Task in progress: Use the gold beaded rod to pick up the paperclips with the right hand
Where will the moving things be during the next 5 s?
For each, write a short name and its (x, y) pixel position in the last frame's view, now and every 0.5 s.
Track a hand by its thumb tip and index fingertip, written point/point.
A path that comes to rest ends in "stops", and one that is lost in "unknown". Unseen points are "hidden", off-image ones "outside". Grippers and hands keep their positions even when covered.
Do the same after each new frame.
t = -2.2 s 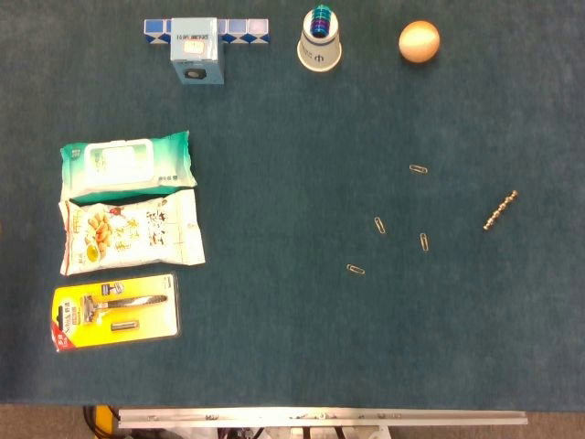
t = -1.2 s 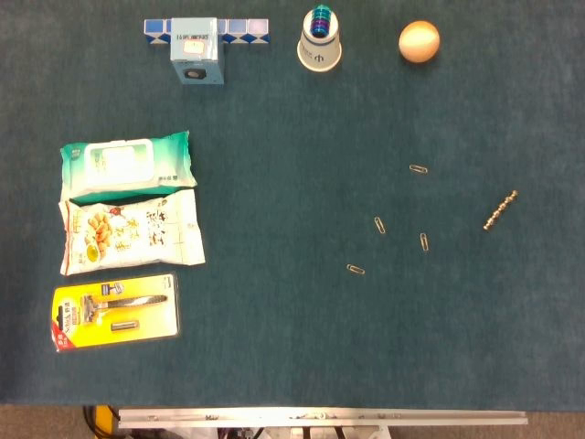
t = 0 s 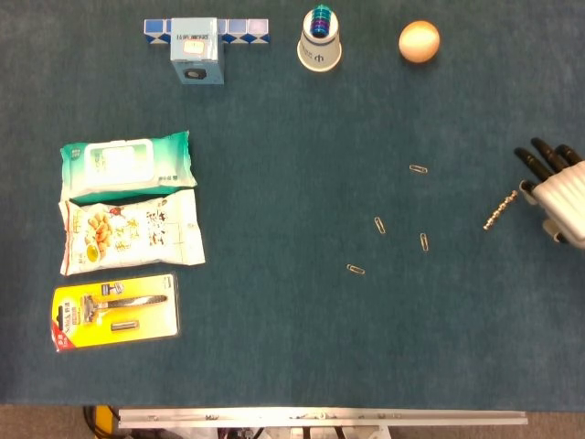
five-fingered robot hand: (547, 223)/(532, 200) (526, 230)/(511, 213) (510, 226)/(497, 213) (501, 227)/(489, 216) (496, 225)/(484, 217) (494, 224)/(483, 218) (493, 224)/(483, 218) (491, 224)/(483, 218) (482, 229)/(475, 222) (462, 239)/(456, 233) (439, 255)/(433, 250)

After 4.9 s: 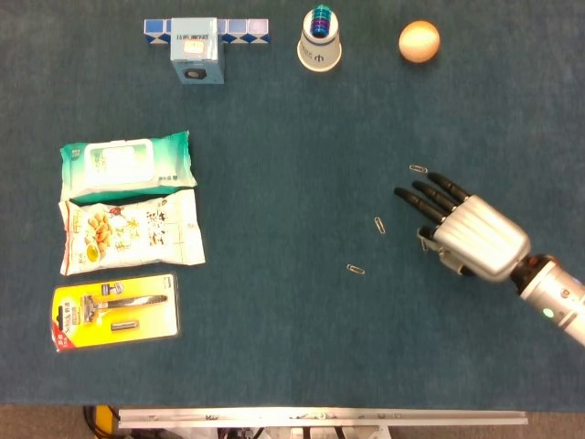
metal paperclip: (424, 241) hidden hidden hidden hidden hidden hidden hidden (419, 178) (418, 176) (426, 183)
metal paperclip: (379, 225) (379, 225) (379, 225) (379, 225) hidden hidden hidden hidden (416, 175) (415, 174) (422, 179)
five-fingered robot hand: (441, 253)/(435, 248) (430, 262)/(424, 256) (423, 249)/(418, 243) (408, 243)/(403, 237) (396, 243)/(390, 238) (397, 234)/(392, 229) (413, 213)/(409, 207) (424, 195)/(419, 187) (427, 187)/(422, 179) (427, 187)/(422, 179) (441, 194)/(435, 185)

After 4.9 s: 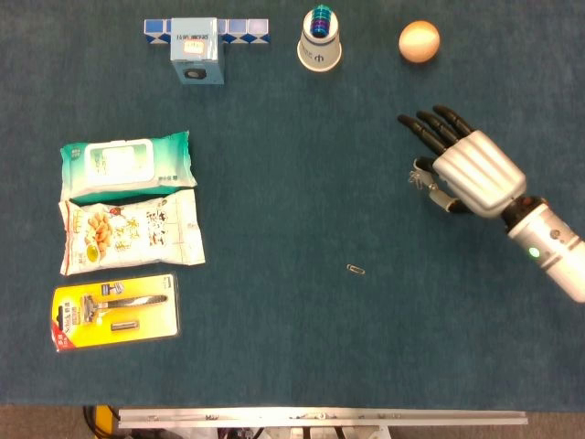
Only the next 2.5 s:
gold beaded rod: (433, 174) (473, 181) (508, 184) (522, 186) (539, 180) (543, 178)
metal paperclip: (418, 181) (459, 189) (493, 195) (507, 199) (522, 195) (524, 194)
metal paperclip: (414, 177) (455, 186) (490, 191) (504, 194) (520, 192) (523, 192)
metal paperclip: (413, 177) (454, 184) (489, 189) (504, 193) (520, 191) (524, 192)
five-fingered robot hand: (432, 191)/(427, 183) (474, 202)/(468, 192) (509, 204)/(503, 194) (520, 208)/(513, 190) (526, 207)/(507, 154) outside

